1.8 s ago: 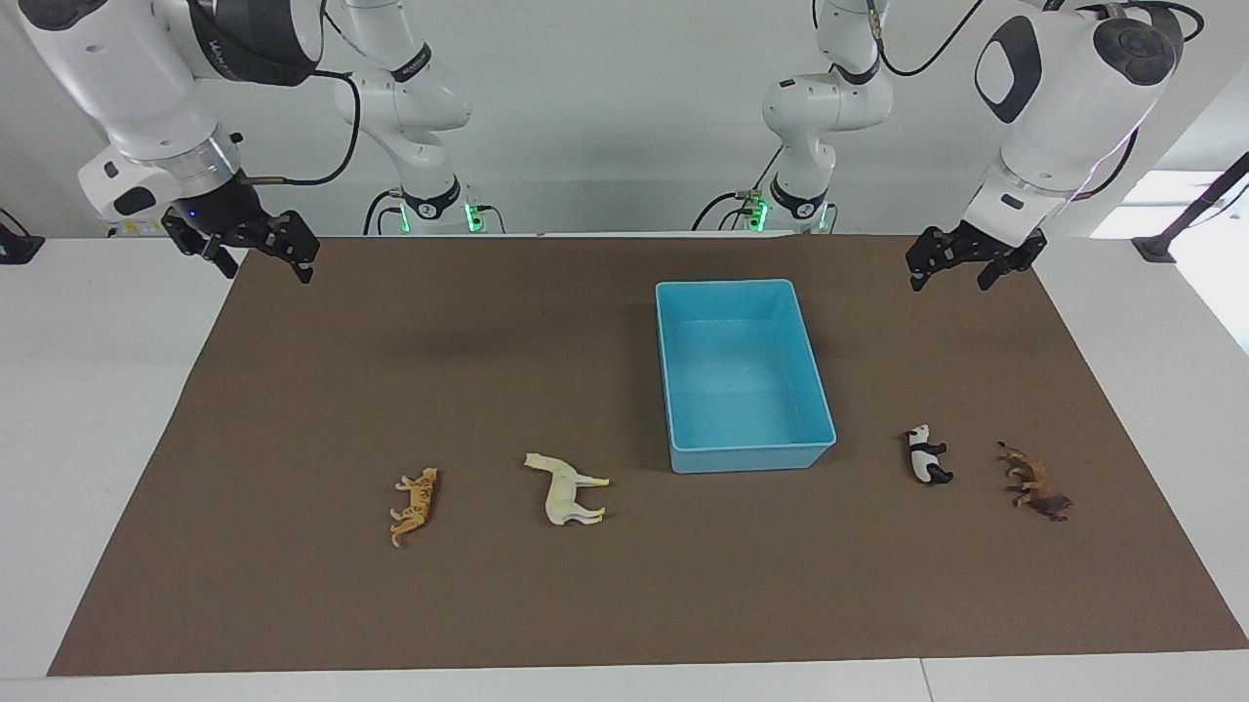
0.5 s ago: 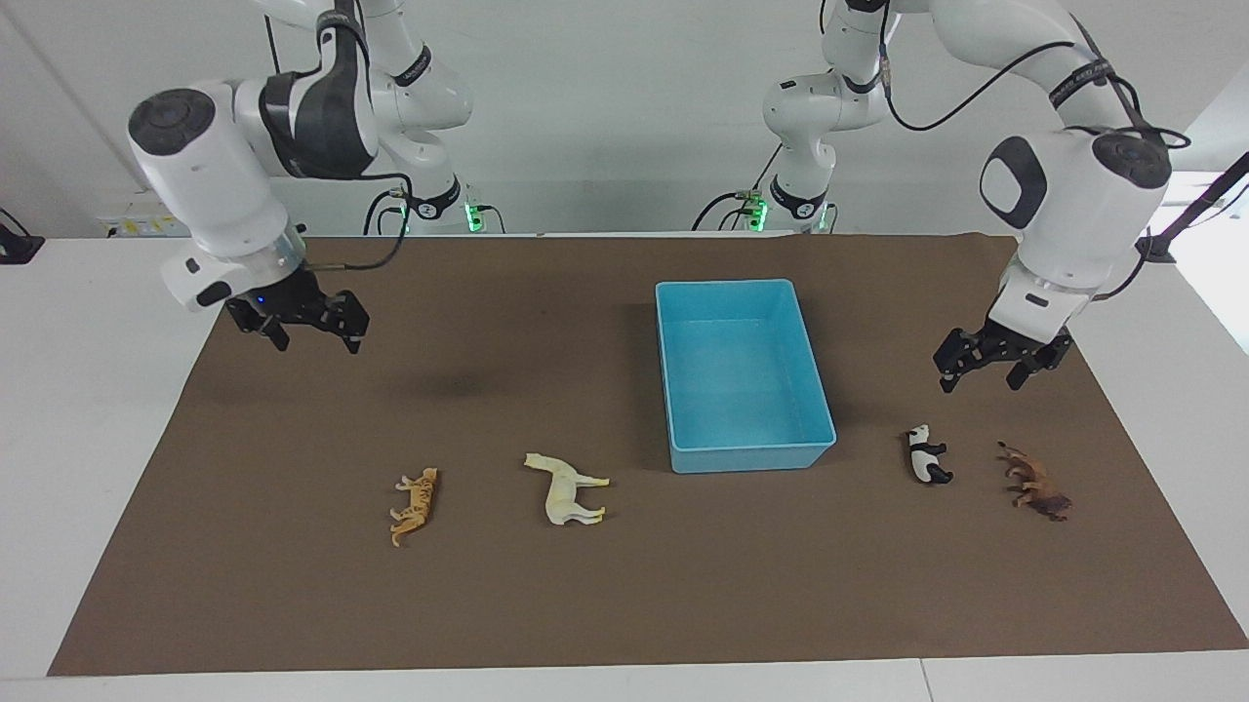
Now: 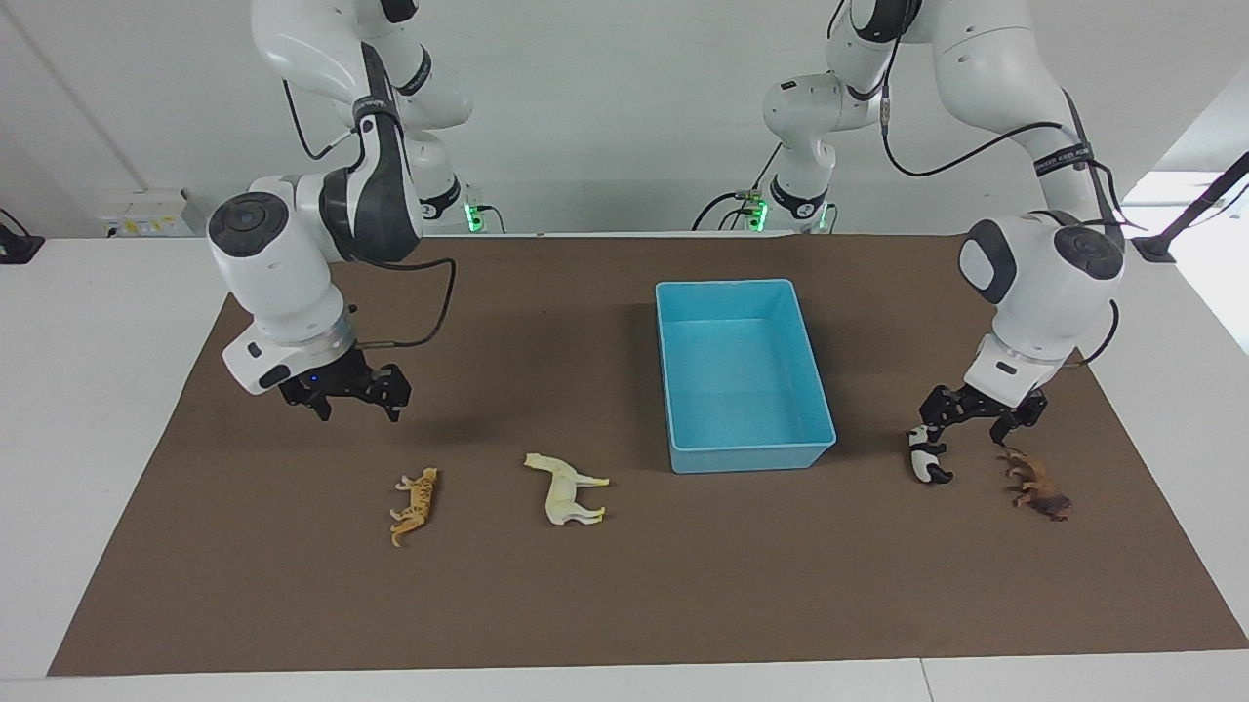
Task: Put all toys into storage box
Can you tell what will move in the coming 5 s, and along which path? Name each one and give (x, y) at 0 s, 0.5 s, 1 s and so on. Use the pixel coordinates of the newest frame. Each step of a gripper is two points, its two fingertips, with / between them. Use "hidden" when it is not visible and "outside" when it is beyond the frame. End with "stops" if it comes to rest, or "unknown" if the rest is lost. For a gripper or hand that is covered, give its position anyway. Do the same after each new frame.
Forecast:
orange toy tiger: (416, 505) (416, 505) (416, 505) (416, 505) (416, 506) (416, 507) (416, 501) (619, 410) (713, 404) (746, 429) (746, 429)
toy panda: (927, 456) (927, 456) (927, 456) (932, 457) (861, 421) (737, 368) (690, 374) stops
robot's left gripper: (930, 445)/(987, 444) (911, 450)/(966, 450) (911, 449)/(950, 449) (919, 452)/(951, 452) (885, 396)/(919, 392) (732, 352)/(773, 345) (828, 367)/(884, 355) (1040, 432)/(1097, 419) (1054, 492)/(1103, 476) (1051, 507)/(1087, 484) (1042, 504)/(1074, 482)
robot's right gripper: (329, 430)/(393, 431) (358, 490)/(420, 489) (373, 506)/(433, 502) (379, 519)/(439, 515) (385, 516)/(442, 513) (413, 516)/(433, 515) (416, 503)/(434, 502) (605, 424)/(625, 423) (726, 394)/(748, 392) (682, 368)/(743, 374) (553, 439)/(616, 446)

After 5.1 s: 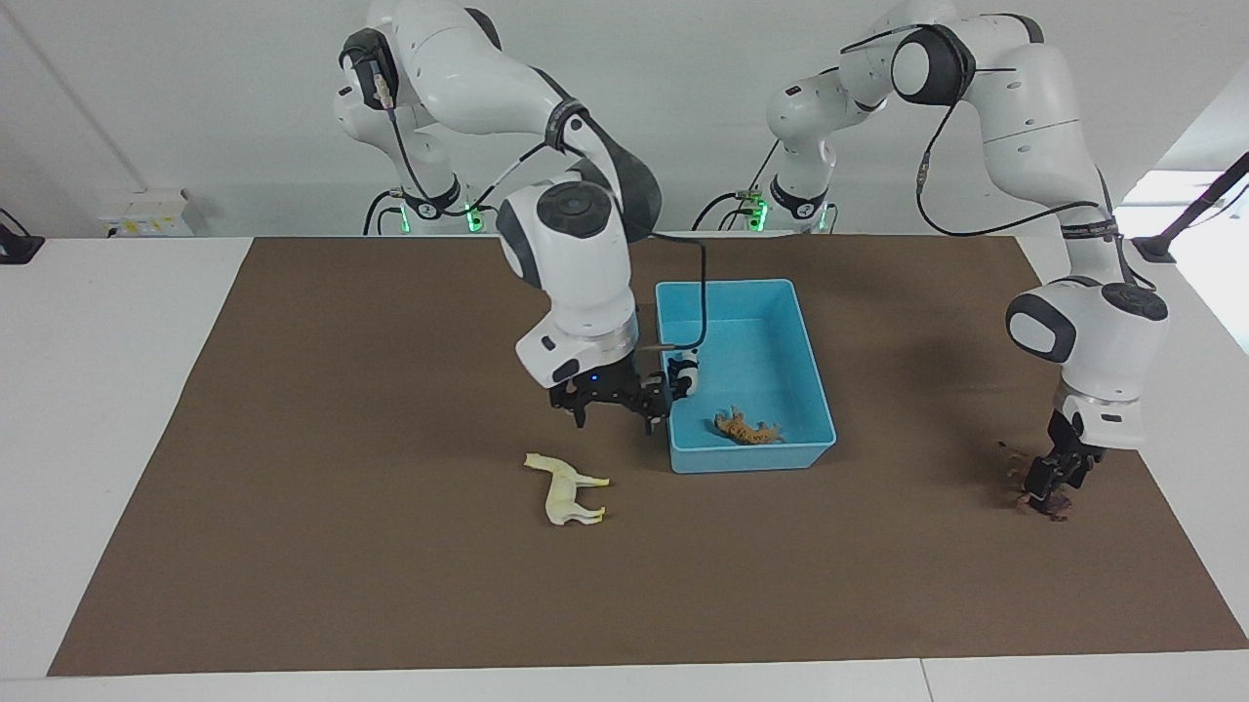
cream toy horse: (566, 489) (566, 489) (566, 489) (566, 489) (557, 476) (572, 441) (690, 378) (733, 383) (747, 398) stops
brown toy lion: (1038, 486) (1041, 485) (1048, 478) (919, 407) (786, 375) (759, 367) stops
robot's left gripper: (1040, 504)/(1071, 484) (1045, 503)/(1062, 492) (1048, 494)/(1066, 481) (922, 425)/(940, 410) (768, 390)/(789, 378) (769, 363)/(816, 341) (895, 305)/(955, 296) (898, 292)/(958, 286) stops
robot's right gripper: (540, 446)/(603, 453) (522, 482)/(581, 487) (527, 497)/(584, 501) (530, 503)/(578, 504) (534, 483)/(560, 484) (558, 437)/(586, 438) (732, 359)/(760, 356) (719, 355)/(778, 355) (573, 367)/(644, 369) (308, 433)/(386, 430) (263, 330)/(337, 329)

